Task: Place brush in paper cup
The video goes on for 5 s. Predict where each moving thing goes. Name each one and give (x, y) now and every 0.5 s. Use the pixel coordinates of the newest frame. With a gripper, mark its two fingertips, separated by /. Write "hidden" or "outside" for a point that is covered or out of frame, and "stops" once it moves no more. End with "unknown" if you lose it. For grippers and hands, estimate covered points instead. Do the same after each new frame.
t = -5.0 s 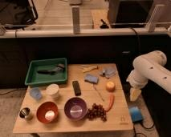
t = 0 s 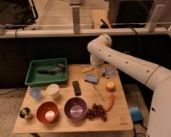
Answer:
robot's right gripper: (97, 77)/(91, 62) (95, 76)/(88, 61) (93, 75)/(85, 61) (91, 73)/(82, 60) (89, 72)/(80, 60) (88, 71)/(78, 59) (80, 69)/(70, 58) (77, 69)/(67, 58) (76, 70)/(67, 59) (76, 71)/(67, 60) (70, 68)/(66, 53)

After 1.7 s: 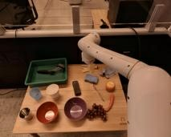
robot's right gripper: (91, 73)/(82, 60) (89, 71)/(79, 60) (87, 70)/(77, 59) (77, 69)/(67, 58) (77, 69)/(67, 58) (76, 70)/(67, 59) (75, 71)/(68, 58) (66, 65)/(63, 50) (63, 64)/(61, 49) (63, 64)/(61, 52) (62, 61)/(62, 58)

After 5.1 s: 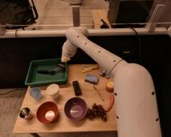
robot's right gripper: (62, 61)/(61, 59) (61, 64)/(60, 58) (57, 64)/(57, 51) (54, 65)/(54, 53) (54, 65)/(54, 53) (54, 71)/(52, 60) (53, 73)/(50, 61) (48, 79)/(43, 67) (49, 79)/(44, 67) (50, 78)/(46, 66) (50, 78)/(46, 67)

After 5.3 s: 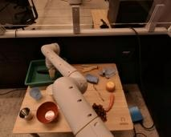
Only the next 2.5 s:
black and grey dish brush: (51, 71) (51, 73) (51, 74) (51, 74) (50, 74) (50, 75)
robot's right gripper: (51, 77)/(48, 68) (51, 76)/(49, 70) (51, 77)/(49, 71) (51, 78)/(48, 71) (51, 80)/(47, 70) (50, 78)/(48, 73)

